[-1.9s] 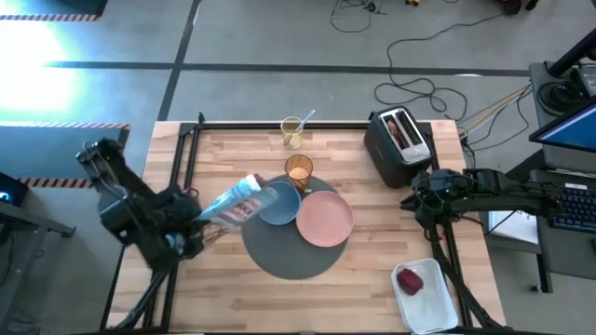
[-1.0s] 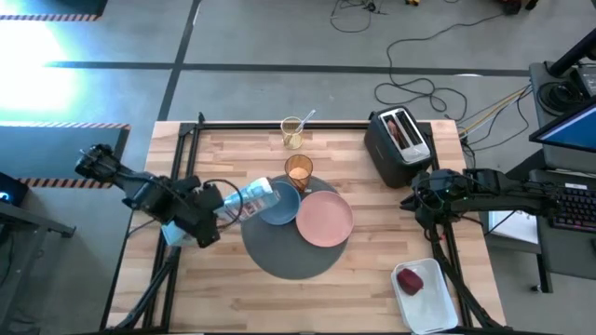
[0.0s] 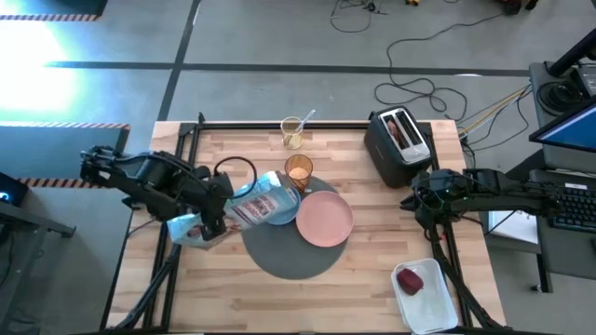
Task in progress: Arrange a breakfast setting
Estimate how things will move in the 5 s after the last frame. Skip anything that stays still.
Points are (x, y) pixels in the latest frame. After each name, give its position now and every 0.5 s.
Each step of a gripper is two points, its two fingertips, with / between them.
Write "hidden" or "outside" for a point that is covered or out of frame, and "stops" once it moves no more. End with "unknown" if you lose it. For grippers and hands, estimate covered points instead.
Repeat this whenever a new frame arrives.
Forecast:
light blue cereal box: (234, 210) (231, 216) (229, 218) (231, 213) (230, 217) (228, 225) (233, 225) (238, 222) (237, 223) (232, 228) (230, 228)
robot's left gripper: (223, 210)/(224, 214) (221, 214)/(222, 217) (222, 211)/(224, 213) (224, 205)/(227, 206) (223, 211)/(226, 211) (222, 216)/(224, 216) (224, 213)/(227, 212) (233, 206)/(235, 205) (233, 206)/(235, 205) (224, 214)/(226, 213) (222, 212)/(225, 211)

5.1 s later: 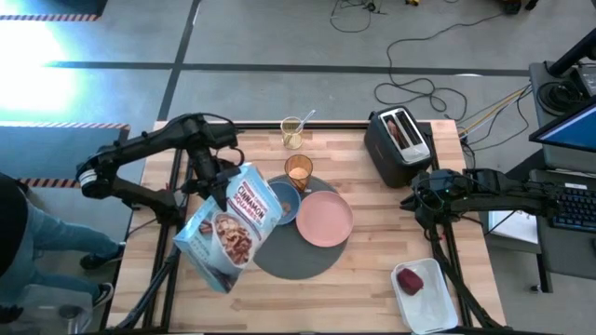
light blue cereal box: (229, 228) (230, 221) (231, 215) (233, 219) (235, 221) (237, 220) (237, 221) (236, 223) (237, 224) (237, 227) (236, 230)
robot's left gripper: (221, 213)/(224, 212) (222, 211)/(225, 210) (222, 206)/(224, 206) (223, 209)/(224, 208) (225, 208)/(226, 207) (231, 203)/(233, 202) (231, 202)/(233, 201) (229, 205)/(231, 204) (228, 207)/(230, 206) (227, 210)/(229, 209) (225, 213)/(227, 212)

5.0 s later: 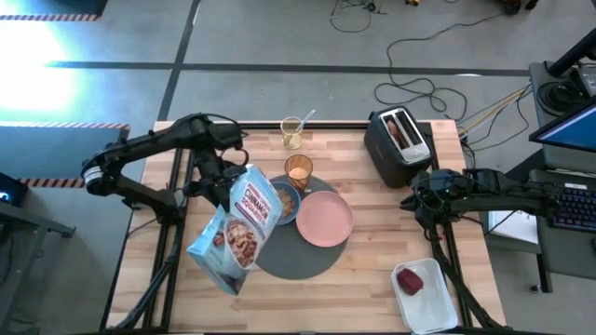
light blue cereal box: (236, 230) (235, 231) (234, 233) (235, 230) (234, 223) (235, 220) (237, 216) (234, 219) (237, 213) (241, 207) (245, 202)
robot's left gripper: (225, 213)/(227, 212) (223, 217)/(225, 217) (223, 221)/(225, 220) (221, 221)/(223, 220) (215, 221)/(216, 221) (212, 222)/(212, 223) (213, 213)/(213, 215) (209, 225)/(210, 227) (213, 221)/(214, 222) (216, 213)/(216, 214) (219, 199)/(219, 201)

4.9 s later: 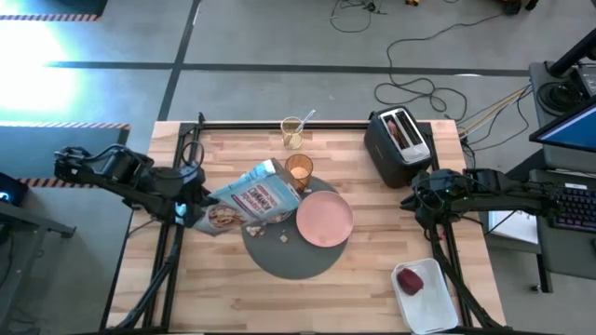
light blue cereal box: (245, 202) (248, 202) (249, 209) (245, 223) (239, 228) (232, 226) (225, 227) (221, 232) (231, 238) (242, 231) (252, 222)
robot's left gripper: (219, 200)/(219, 201) (221, 195)/(221, 196) (223, 207)/(223, 208) (218, 225)/(218, 226) (214, 230)/(214, 230) (207, 234)/(207, 234) (203, 239)/(203, 239) (197, 244)/(196, 245) (197, 242)/(195, 251) (196, 249)/(193, 260) (197, 253)/(195, 265)

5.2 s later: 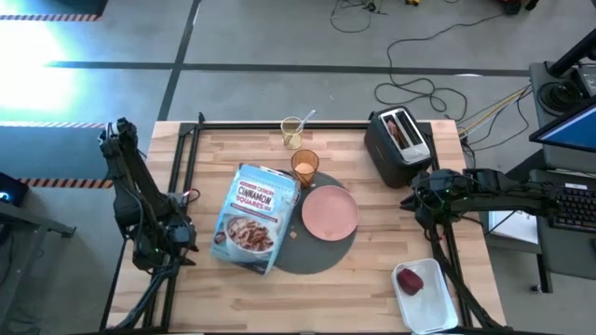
robot's left gripper: (198, 253)/(196, 265) (210, 249)/(208, 261) (222, 220)/(223, 234) (226, 213)/(228, 227) (228, 206)/(231, 220) (229, 195)/(233, 208) (233, 198)/(237, 212) (231, 193)/(235, 206) (228, 187)/(233, 200) stops
robot's right gripper: (401, 208)/(402, 205) (401, 208)/(402, 205) (401, 208)/(402, 205) (401, 208)/(402, 205) (384, 184)/(385, 181) (378, 168)/(380, 164) (379, 162)/(381, 159) (378, 145)/(381, 142) (370, 133)/(373, 131) (342, 142)/(347, 136) (306, 154)/(312, 146)

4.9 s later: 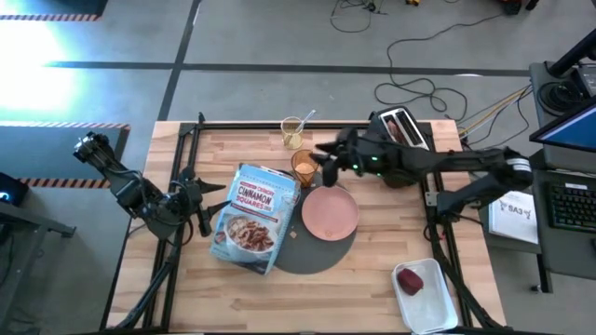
robot's right gripper: (310, 153)/(316, 145) (292, 153)/(298, 147) (281, 158)/(286, 152) (273, 165)/(278, 159) (271, 168)/(277, 162) (271, 173)/(276, 166) (270, 177)/(275, 170) (271, 175)/(275, 167) (273, 177)/(278, 169) (274, 180)/(277, 172) (275, 178)/(276, 175)

